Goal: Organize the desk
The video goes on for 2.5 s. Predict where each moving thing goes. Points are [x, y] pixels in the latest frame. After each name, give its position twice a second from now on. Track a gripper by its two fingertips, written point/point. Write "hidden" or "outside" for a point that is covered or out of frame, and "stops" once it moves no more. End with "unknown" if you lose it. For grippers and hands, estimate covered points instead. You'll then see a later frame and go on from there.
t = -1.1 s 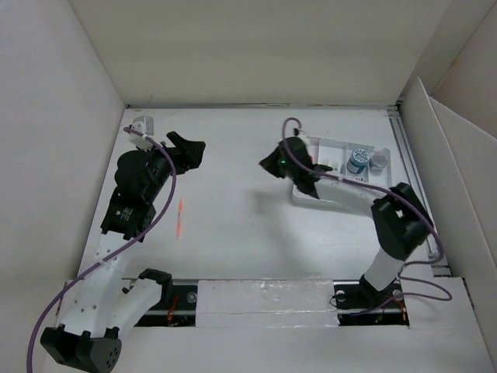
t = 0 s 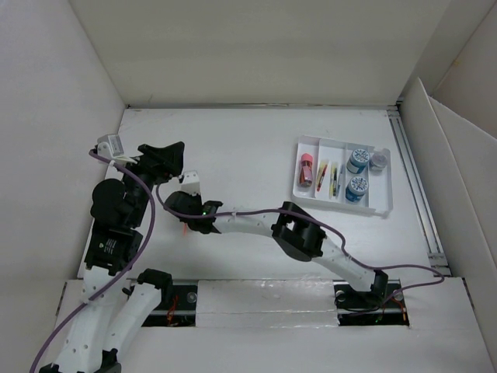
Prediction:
orange highlighter pen: [184, 217] hidden [309, 164] [332, 180] stops
robot's left gripper: [161, 147]/[182, 141] [168, 147]/[188, 141] [175, 147]/[195, 142] [178, 147]/[198, 143] [181, 147]/[203, 142] [184, 146]/[205, 142]
robot's right gripper: [185, 209]/[189, 208] [231, 207]/[231, 207] [320, 156]/[320, 156] [336, 159]/[337, 161] [329, 147]/[339, 167] [292, 153]/[304, 163]

